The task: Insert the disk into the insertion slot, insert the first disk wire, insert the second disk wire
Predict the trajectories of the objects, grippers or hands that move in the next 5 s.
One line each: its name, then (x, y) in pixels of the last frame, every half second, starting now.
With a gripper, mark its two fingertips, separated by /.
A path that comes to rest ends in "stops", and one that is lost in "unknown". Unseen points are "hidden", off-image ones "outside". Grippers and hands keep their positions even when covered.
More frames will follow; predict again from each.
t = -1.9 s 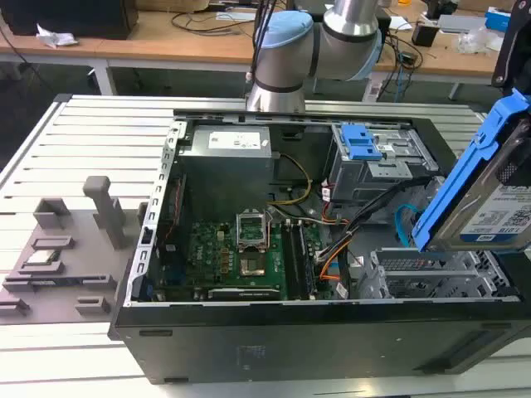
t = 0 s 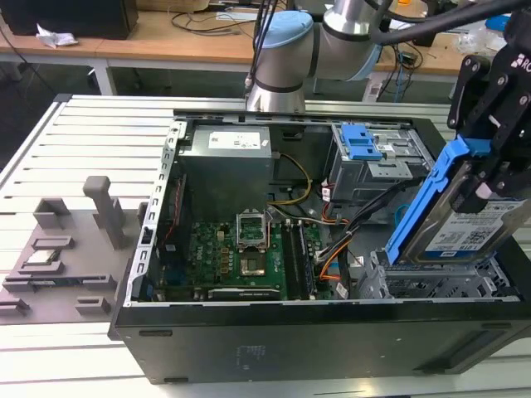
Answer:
hard disk in blue caddy: (467, 206) (460, 213) (454, 221) (447, 228) (440, 236) (434, 245) (429, 255) (423, 266) (417, 276) (414, 282) (414, 282)
black robot gripper: (462, 208)/(460, 198) (456, 215)/(454, 205) (449, 222)/(447, 212) (443, 228)/(441, 218) (436, 235)/(434, 225) (432, 237)/(430, 227) (429, 238)/(427, 229) (425, 239)/(423, 230) (422, 240)/(419, 231) (423, 240)/(420, 232) (431, 240)/(428, 232)

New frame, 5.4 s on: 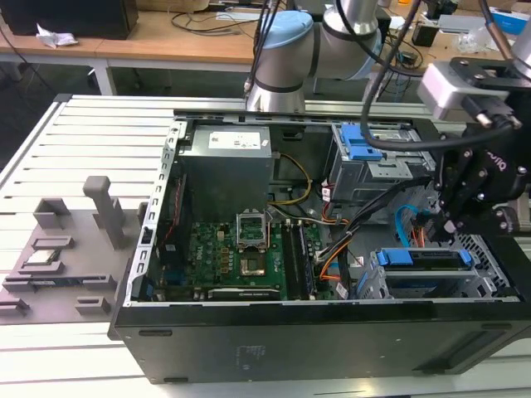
black robot gripper: (437, 240)/(434, 231) (446, 232)/(442, 223) (450, 222)/(445, 212) (447, 221)/(440, 209) (445, 222)/(436, 208) (443, 225)/(433, 209) (440, 227)/(429, 210) (438, 230)/(426, 211) (436, 226)/(428, 214) (436, 226)/(431, 218) (441, 237)/(436, 229)

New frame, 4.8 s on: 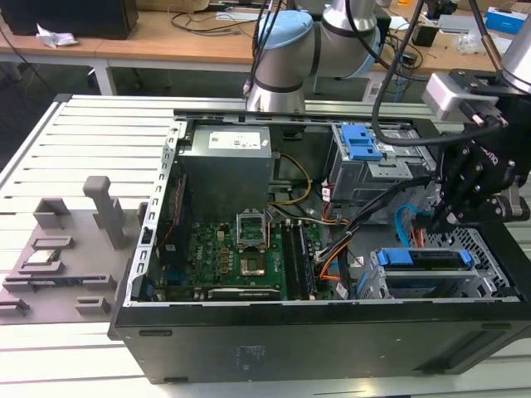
red and orange disk power wire: (421, 233) (424, 237) (428, 239) (428, 240) stops
black robot gripper: (438, 231)/(434, 223) (443, 242)/(438, 235) (446, 249)/(441, 242) (446, 252)/(441, 245) (446, 254)/(441, 246) (446, 255)/(441, 248) (445, 257)/(440, 249) (448, 255)/(442, 245) (453, 251)/(446, 238) (456, 248)/(447, 233) (459, 244)/(449, 228)

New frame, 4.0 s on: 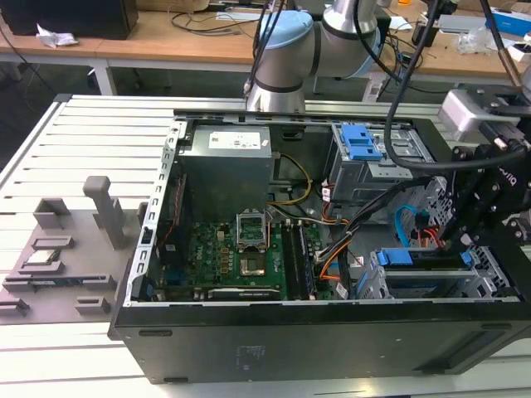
black robot gripper: (453, 251)/(446, 238) (456, 248)/(447, 233) (459, 244)/(449, 228) (461, 241)/(451, 223) (464, 237)/(453, 218) (451, 231)/(440, 213) (434, 225)/(424, 207) (427, 224)/(420, 211) (420, 224)/(416, 215) (423, 232)/(419, 224) (424, 245)/(420, 237)

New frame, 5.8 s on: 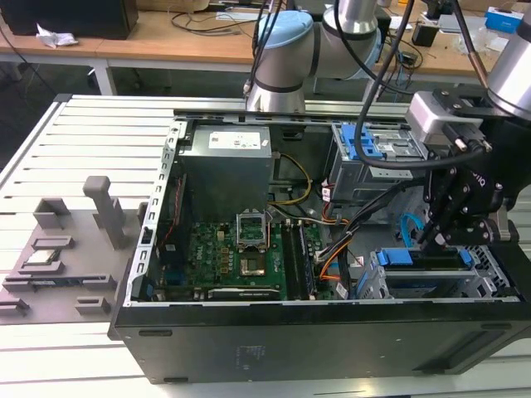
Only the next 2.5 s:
black robot gripper: (428, 252)/(424, 244) (428, 253)/(424, 245) (427, 255)/(423, 247) (427, 257)/(423, 248) (431, 253)/(426, 242) (437, 245)/(430, 231)

